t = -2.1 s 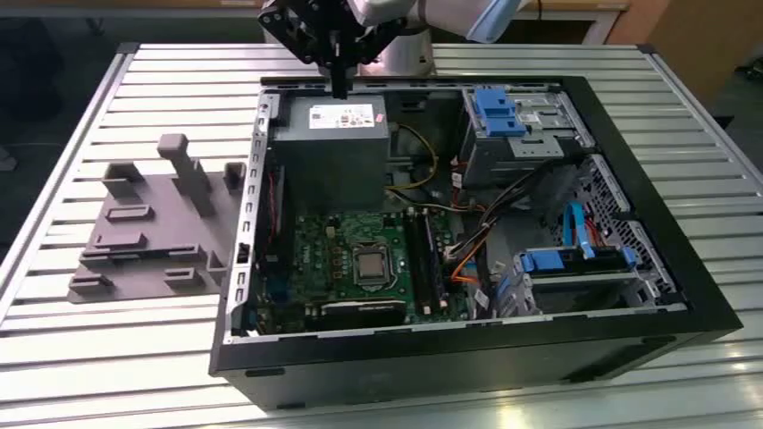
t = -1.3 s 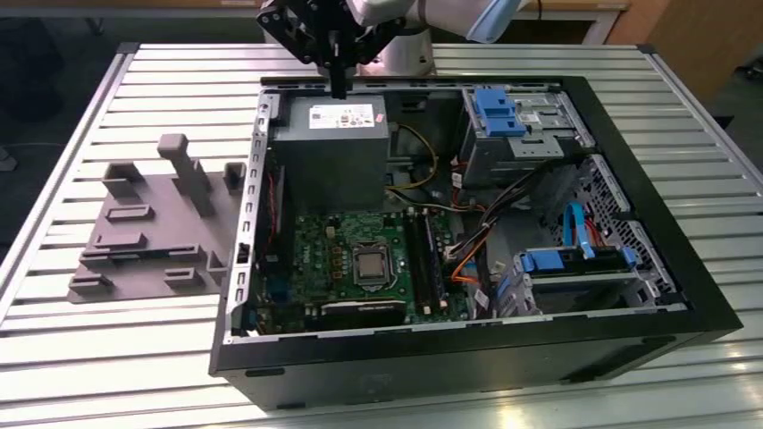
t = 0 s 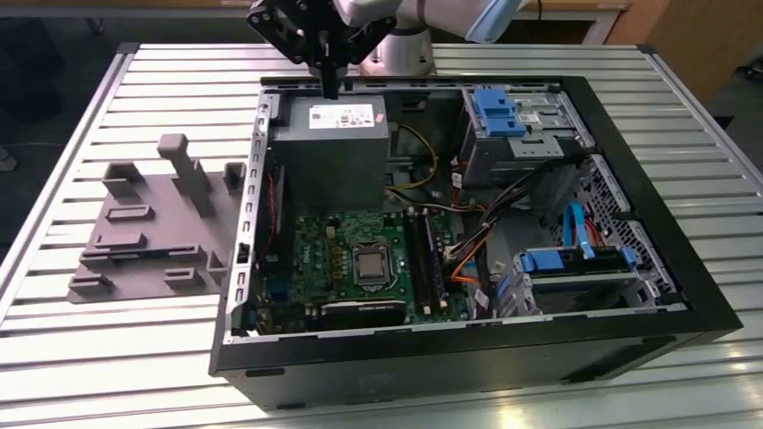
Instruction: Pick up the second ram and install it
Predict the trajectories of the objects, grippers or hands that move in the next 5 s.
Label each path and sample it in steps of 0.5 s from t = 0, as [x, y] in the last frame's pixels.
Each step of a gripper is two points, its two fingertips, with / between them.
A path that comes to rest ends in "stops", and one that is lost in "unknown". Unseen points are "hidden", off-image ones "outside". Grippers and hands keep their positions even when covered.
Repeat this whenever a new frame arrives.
gripper: [333, 101]/[332, 101] [329, 101]/[328, 101] [325, 101]/[324, 101] [322, 101]/[322, 101] [320, 101]/[319, 101] [318, 101]/[317, 101] [315, 101]/[314, 101] [311, 101]/[311, 101] stops

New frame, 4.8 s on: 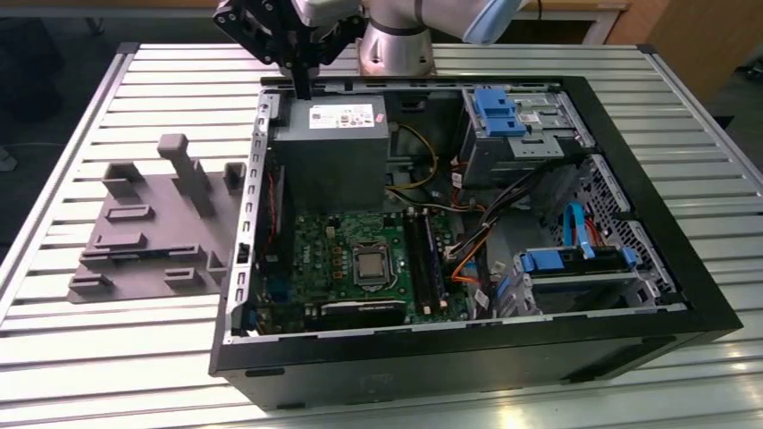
gripper: [307, 101]/[307, 101] [305, 101]/[305, 101] [304, 101]/[303, 101] [301, 101]/[300, 101] [298, 102]/[298, 102] [296, 102]/[295, 102] [293, 102]/[293, 102] [291, 102]/[291, 102] [289, 102]/[289, 102] stops

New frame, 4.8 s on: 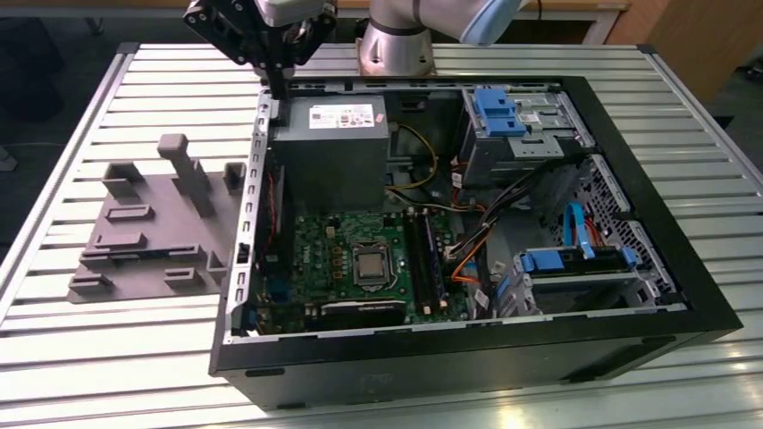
gripper: [284, 102]/[284, 102] [281, 102]/[281, 102] [278, 102]/[278, 102] [276, 102]/[276, 102] [275, 102]/[274, 102] [273, 102]/[272, 102] [271, 102]/[271, 102] [270, 102]/[269, 102] stops

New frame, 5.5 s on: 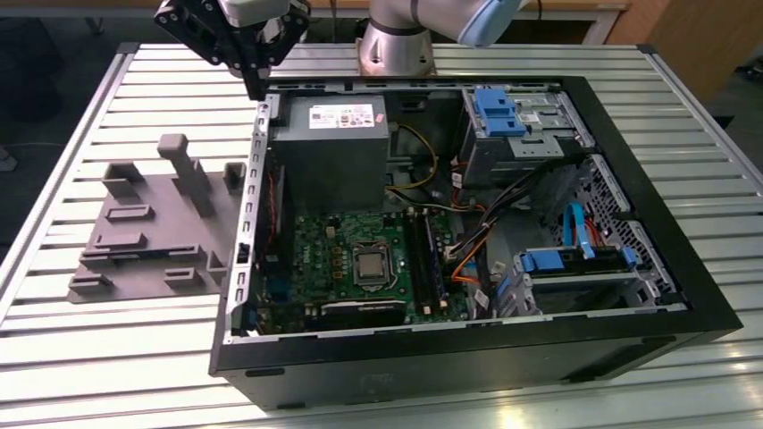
gripper: [262, 103]/[261, 103] [259, 103]/[259, 103] [257, 103]/[256, 103] [255, 103]/[254, 103] [253, 103]/[253, 103] [251, 103]/[251, 103] [249, 103]/[249, 103] [248, 103]/[247, 103] stops

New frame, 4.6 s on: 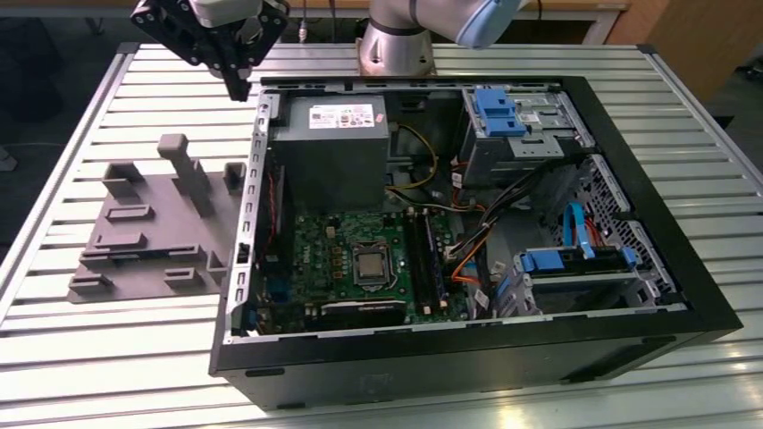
gripper: [244, 103]/[243, 103] [242, 103]/[242, 103] [240, 103]/[240, 103] [238, 103]/[238, 103] [236, 103]/[236, 103] [234, 103]/[234, 103] [233, 103]/[232, 103] [230, 103]/[230, 103] [228, 103]/[228, 103] stops

